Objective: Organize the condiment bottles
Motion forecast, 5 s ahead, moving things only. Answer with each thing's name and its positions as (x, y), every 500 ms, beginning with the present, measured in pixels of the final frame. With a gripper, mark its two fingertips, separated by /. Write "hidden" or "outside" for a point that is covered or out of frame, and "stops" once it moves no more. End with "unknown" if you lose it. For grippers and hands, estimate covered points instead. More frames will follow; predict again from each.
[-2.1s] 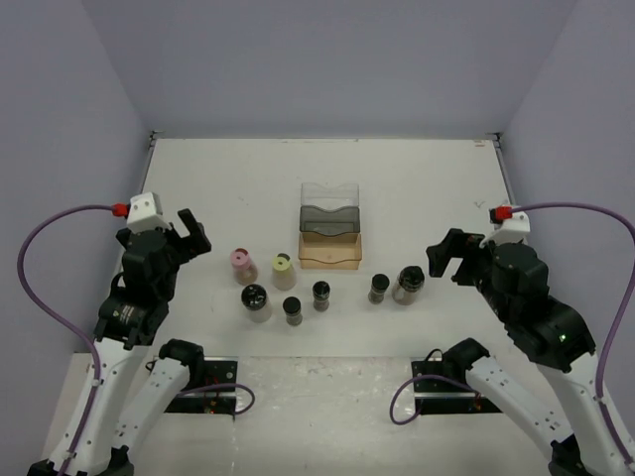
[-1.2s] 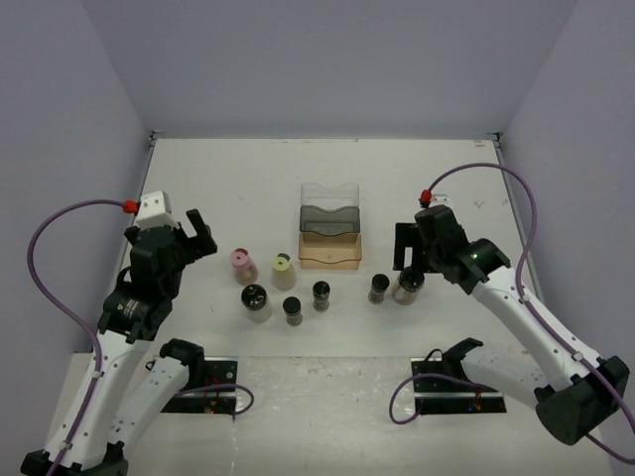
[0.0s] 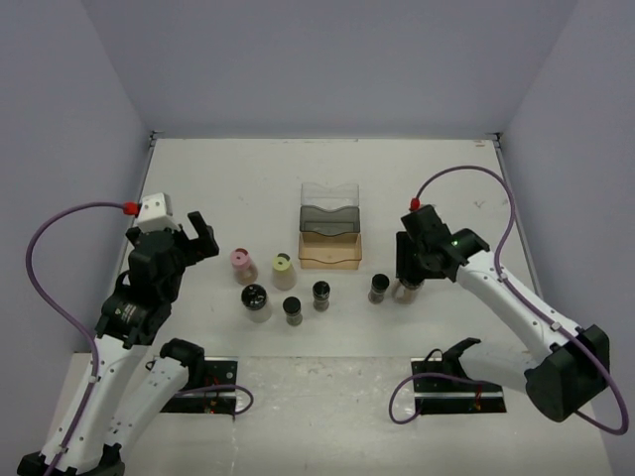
large black-capped bottle of tan seasoning: (409, 284) (371, 182) (344, 171) (346, 189) (345, 190) (345, 190) (345, 190) hidden (345, 190) stops
large black-capped bottle of white seasoning: (256, 302) (256, 302) (256, 302) (256, 302) (256, 302) (256, 302) (256, 302) (256, 302) (256, 302) (256, 303) (264, 265)
robot's left gripper: (171, 237)/(210, 227) (171, 237)/(210, 227) (175, 238)/(214, 229) (177, 239)/(215, 230) (178, 239)/(217, 231) (181, 239)/(219, 231) (181, 239)/(219, 231) (159, 244)/(198, 230) (126, 259)/(162, 233) (131, 257)/(167, 233) (134, 254)/(170, 231)
robot's right gripper: (401, 272)/(423, 272) (367, 176)/(389, 174) (337, 162)/(356, 157) (338, 182)/(357, 176) (337, 185)/(355, 179) (335, 184)/(354, 177) (333, 185)/(363, 174) (254, 241)/(283, 213) (236, 296)/(261, 269) (246, 310)/(263, 290) (242, 310)/(256, 292)

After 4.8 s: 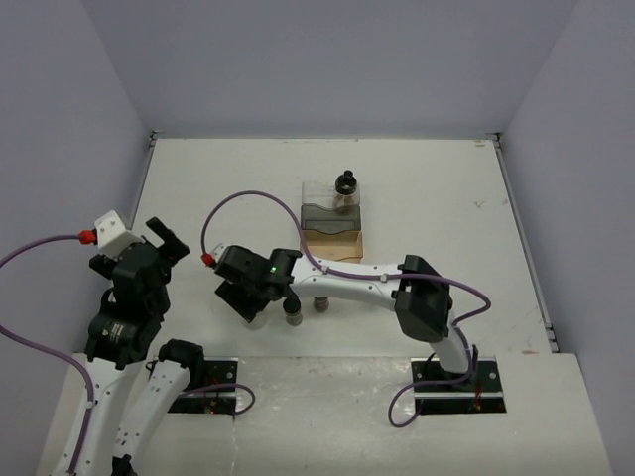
large black-capped bottle of white seasoning: (254, 308) (285, 174) (319, 169) (318, 184) (317, 190) stops
small black-lidded spice jar: hidden (378, 289) (378, 289) (378, 289) (378, 289) (378, 289) (378, 289) (378, 289) (376, 284) (355, 231) (350, 216)
robot's left gripper: (133, 255)/(169, 231) (134, 254)/(171, 230) (136, 252)/(173, 230) (137, 251)/(174, 229) (137, 251)/(174, 229) (161, 242)/(199, 227) (184, 240)/(221, 232) stops
robot's right gripper: (245, 313)/(259, 295) (282, 175)/(303, 165) (314, 162)/(334, 156) (318, 167)/(318, 167) (316, 168)/(318, 167) (314, 228)/(347, 212) (364, 276)/(395, 267) (373, 280)/(391, 276) (375, 281)/(389, 278) (352, 223)/(367, 219) (338, 195)/(352, 191)

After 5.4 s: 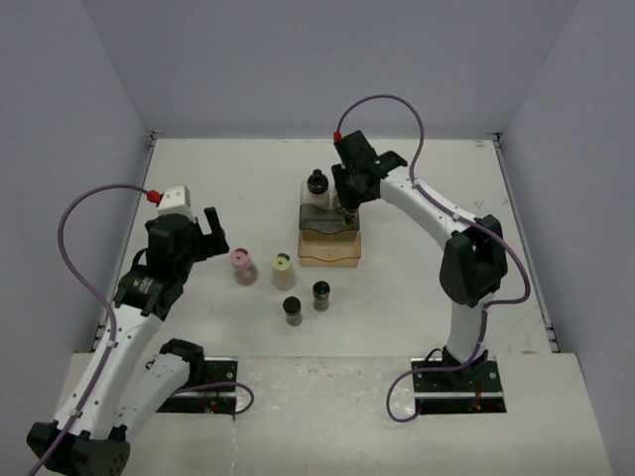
small glossy-lidded brown spice jar: (321, 296) (321, 296) (321, 296) (321, 296) (321, 296) (321, 296) (321, 287) (328, 228) (331, 207) (332, 215) (331, 217)
robot's right gripper: (345, 204)/(358, 200) (341, 213)/(354, 210) (335, 218)/(358, 213) (331, 209)/(359, 201) (310, 286)/(333, 272) (315, 296)/(328, 288) (314, 278)/(327, 270) (326, 186)/(341, 181) (328, 206)/(342, 201) (326, 210)/(339, 205) (323, 216)/(342, 208)

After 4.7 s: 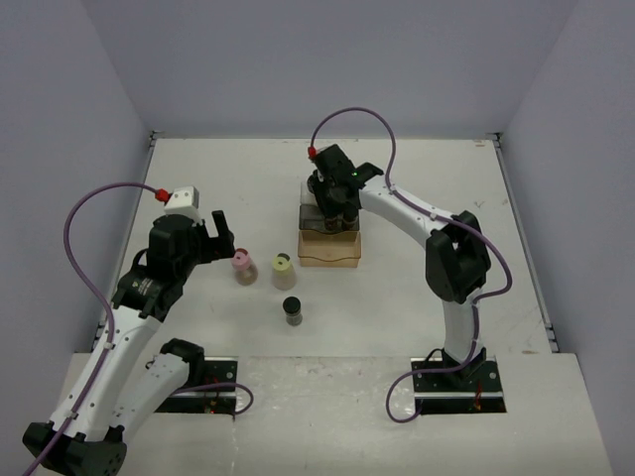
small black-lidded spice jar: (293, 310) (293, 310) (293, 310) hidden hidden (297, 312) hidden (310, 198) (312, 205) (313, 215) (314, 216)
robot's left gripper: (194, 239)/(232, 235) (195, 238)/(232, 234) (222, 232)/(257, 236) (289, 291)/(324, 310) (280, 297)/(308, 308) (292, 300)/(307, 306) (293, 204)/(310, 205) (297, 187)/(312, 187) (304, 193)/(318, 194) (305, 202)/(319, 203) (305, 206)/(320, 208)
robot's right gripper: (326, 214)/(339, 209) (323, 216)/(343, 208) (322, 190)/(345, 182) (365, 221)/(398, 213) (366, 238)/(397, 230) (364, 236)/(396, 229) (374, 238)/(408, 231) (378, 244)/(412, 238) (376, 246)/(410, 240) (375, 249)/(408, 242) (373, 250)/(405, 243)

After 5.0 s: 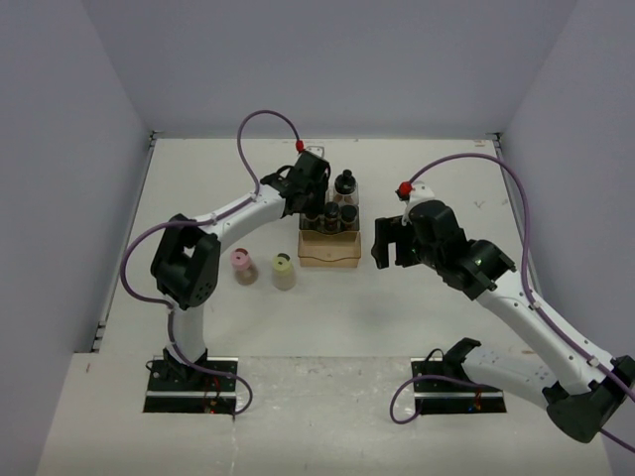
yellow-capped bottle: (283, 271) (283, 271) (283, 271) (284, 271) (285, 271) (291, 265) (319, 228) (342, 239) (345, 243) stops
robot's left gripper: (305, 206)/(320, 208) (300, 206)/(323, 208) (278, 178)/(314, 178) (171, 214)/(208, 199) (174, 244)/(211, 233) (177, 243)/(214, 232) (180, 241)/(217, 232) (182, 241)/(219, 232) (183, 241)/(220, 232) (221, 244)/(257, 245) (223, 257)/(255, 258)
robot's right gripper: (373, 250)/(405, 243) (370, 252)/(402, 244) (364, 253)/(396, 243) (285, 265)/(315, 246) (273, 269)/(295, 254) (279, 264)/(293, 254) (322, 224)/(338, 218) (334, 235)/(350, 230) (331, 246)/(357, 237) (333, 235)/(367, 225) (353, 233)/(389, 225)

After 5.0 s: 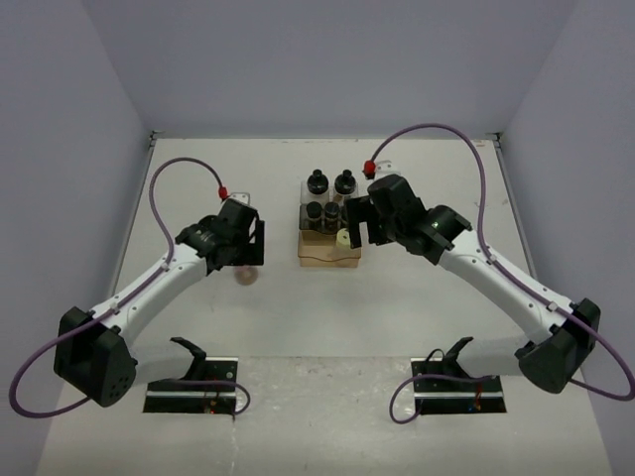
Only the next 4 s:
pink-capped bottle: (243, 266) (245, 264) (287, 221) (309, 234) (312, 241) stops
robot's left gripper: (222, 256)/(256, 257) (233, 259)/(251, 259) (273, 218)/(291, 221) (298, 226)/(315, 230) (304, 236)/(320, 241) (302, 237)/(326, 245) (261, 219)/(298, 221) (179, 222)/(217, 210) (177, 243)/(216, 235)
robot's right gripper: (352, 233)/(388, 225) (358, 234)/(395, 226) (362, 231)/(399, 223) (367, 233)/(405, 226) (368, 235)/(405, 227) (368, 236)/(406, 229) (381, 239)/(420, 234) (428, 239)/(469, 244) (435, 249)/(474, 256)

